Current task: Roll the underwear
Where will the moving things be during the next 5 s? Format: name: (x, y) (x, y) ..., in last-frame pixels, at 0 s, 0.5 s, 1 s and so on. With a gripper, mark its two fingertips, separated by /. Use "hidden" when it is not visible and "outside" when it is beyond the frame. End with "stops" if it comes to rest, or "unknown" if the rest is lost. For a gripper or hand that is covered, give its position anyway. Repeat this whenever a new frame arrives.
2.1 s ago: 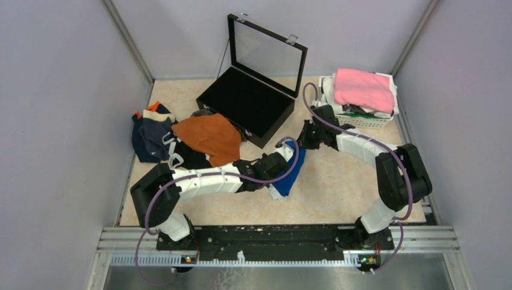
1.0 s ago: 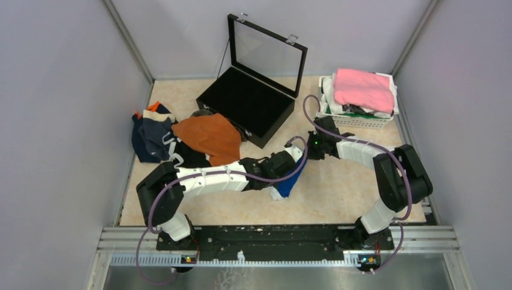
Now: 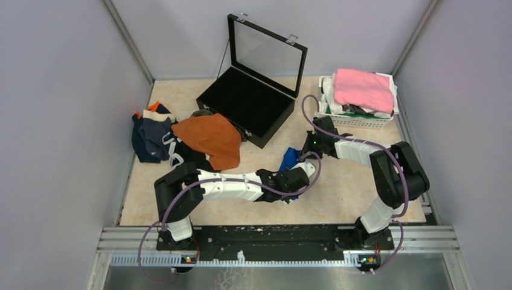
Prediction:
robot's left gripper: (287, 190)/(287, 190) (294, 188)/(294, 188) (296, 194)/(297, 195) (293, 192)/(303, 202) (291, 172)/(300, 180) (293, 184)/(293, 184) (286, 189)/(286, 189) (286, 189)/(286, 189) (285, 189)/(285, 189) (281, 189)/(281, 189) (280, 181)/(280, 181)

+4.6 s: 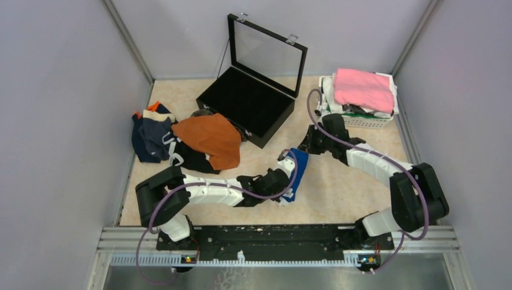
blue underwear with white waistband: (293, 175) (292, 175) (290, 176) (296, 184) (302, 193) (302, 189) (302, 184) (298, 178) (294, 171) stops
robot's left gripper: (281, 188)/(281, 188) (278, 181)/(278, 181) (273, 193)/(273, 193) (279, 195)/(279, 195) (284, 204)/(284, 204) (278, 216)/(278, 216) (282, 192)/(282, 192) (277, 162)/(277, 162) (264, 171)/(264, 171) stops
robot's right gripper: (298, 148)/(299, 148) (293, 159)/(294, 159) (283, 146)/(283, 146) (307, 157)/(308, 157) (325, 179)/(325, 179) (319, 165)/(321, 165) (320, 164)/(324, 164) (310, 169)/(323, 171) (299, 184)/(314, 186) (306, 188)/(310, 189) (298, 191)/(301, 192)

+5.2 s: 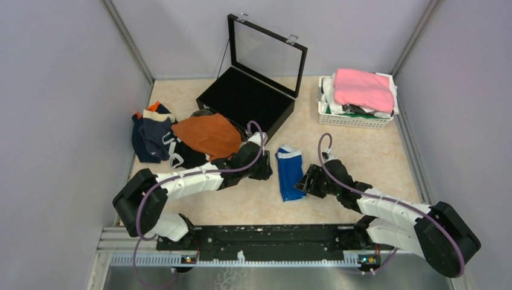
blue underwear with white waistband: (290, 173) (290, 173) (290, 173) (286, 171) (286, 171) (286, 171) (286, 171) (287, 170) (285, 168) (282, 166) (279, 163)
robot's left gripper: (264, 171)/(272, 172) (269, 186)/(282, 187) (270, 184)/(283, 184) (259, 174)/(275, 174) (262, 180)/(278, 181) (267, 191)/(281, 190) (270, 191)/(279, 189) (275, 189)/(276, 189) (267, 183)/(267, 183) stops
robot's right gripper: (295, 186)/(303, 189) (300, 182)/(310, 183) (296, 191)/(305, 192) (285, 191)/(292, 193) (294, 181)/(305, 181) (303, 159)/(315, 159) (310, 151)/(325, 145) (299, 162)/(310, 151) (289, 193)/(290, 180) (289, 199)/(285, 186) (285, 194)/(280, 182)

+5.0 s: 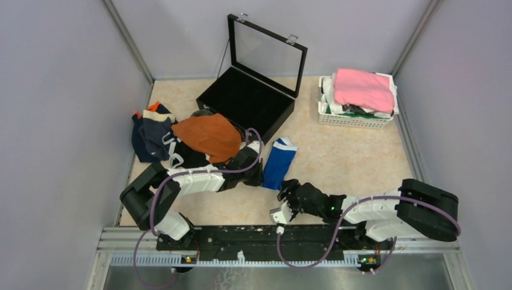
blue underwear with white waistband: (279, 163) (280, 163) (280, 163) (280, 164) (281, 169) (282, 174) (281, 177) (281, 181) stops
robot's left gripper: (264, 181)/(264, 181) (265, 181)/(265, 181) (266, 181)/(266, 181) (260, 181)/(265, 182) (257, 165)/(263, 166) (278, 178)/(278, 178) (278, 185)/(278, 185) (269, 190)/(269, 190) (268, 191)/(268, 191) (276, 175)/(276, 175) (281, 176)/(281, 176)
robot's right gripper: (285, 194)/(280, 182) (277, 189)/(273, 179) (276, 186)/(275, 184) (275, 185)/(275, 184) (277, 188)/(277, 187) (280, 194)/(280, 193) (279, 194)/(279, 193) (280, 199)/(280, 199) (284, 200)/(285, 200) (287, 198)/(287, 198) (287, 195)/(288, 194)

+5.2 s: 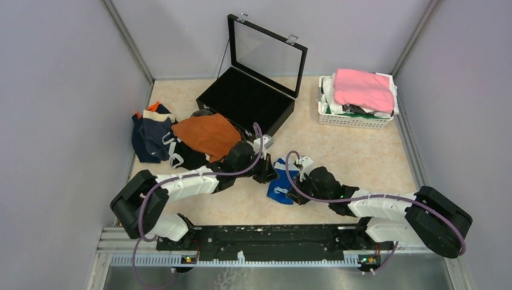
robot's left gripper: (279, 176)/(279, 176) (280, 190)/(280, 190) stops
robot's right gripper: (287, 194)/(287, 193) (285, 192)/(286, 192) (285, 192)/(286, 192) (285, 192)/(289, 191) (288, 192)/(291, 191) (295, 184)/(298, 183) (291, 173)/(299, 166) (286, 200)/(287, 189) (285, 204)/(283, 193) (287, 198)/(285, 188) (283, 197)/(282, 190)

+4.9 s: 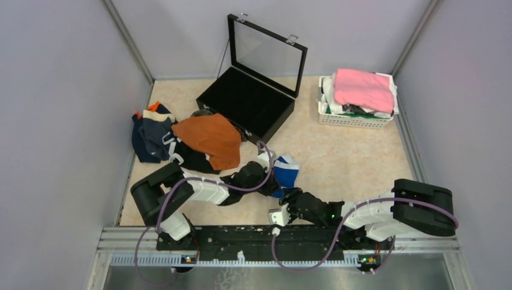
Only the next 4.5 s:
blue underwear with white waistband: (284, 178) (277, 182) (269, 186) (263, 190) (262, 192) (260, 192) (260, 193) (261, 192) (259, 190) (258, 188)
robot's left gripper: (280, 186)/(280, 186) (277, 185)/(277, 185) (256, 175)/(256, 175) (261, 185)/(261, 185) (257, 199)/(257, 199) (256, 201)/(256, 201) (255, 200)/(255, 200) (252, 197)/(252, 197) (247, 188)/(247, 188) (253, 189)/(253, 189)
robot's right gripper: (283, 198)/(282, 189) (283, 192)/(283, 192) (276, 197)/(276, 196) (265, 208)/(265, 207) (265, 209)/(265, 208) (266, 207)/(266, 206) (265, 204)/(265, 203) (266, 200)/(266, 200) (264, 197)/(264, 197) (263, 196)/(263, 196)

